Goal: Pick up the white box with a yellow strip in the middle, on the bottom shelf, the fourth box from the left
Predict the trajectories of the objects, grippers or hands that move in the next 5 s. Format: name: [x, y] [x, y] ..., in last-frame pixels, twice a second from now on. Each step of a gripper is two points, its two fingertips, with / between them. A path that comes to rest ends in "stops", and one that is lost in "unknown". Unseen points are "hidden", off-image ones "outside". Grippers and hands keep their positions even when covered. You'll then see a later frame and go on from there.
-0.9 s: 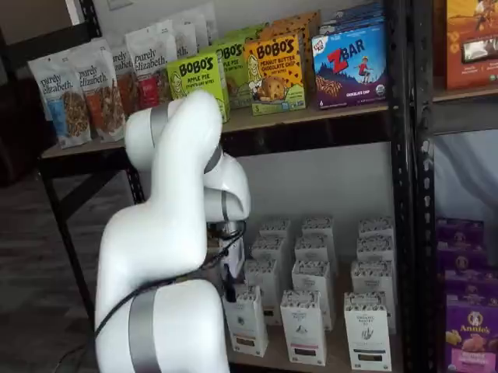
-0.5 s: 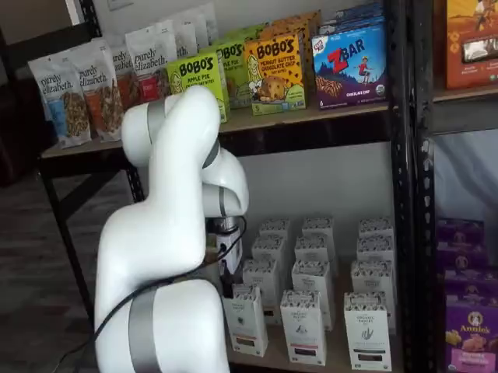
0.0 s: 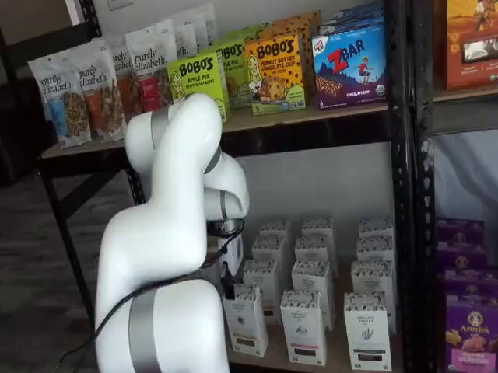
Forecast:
white box with yellow strip: [246, 321] [246, 321] [246, 321] [246, 321] [246, 321] [246, 321] [246, 321] [246, 321] [245, 322] [243, 326] [235, 333]
gripper: [230, 291]/[238, 271] [237, 293]/[244, 273] [241, 295]/[248, 275] [242, 299]/[249, 280] [243, 304]/[250, 284] [246, 304]/[251, 287] [246, 305]/[251, 289] [245, 307]/[251, 291] [246, 306]/[250, 294] [243, 308]/[247, 297] [237, 314]/[242, 302]

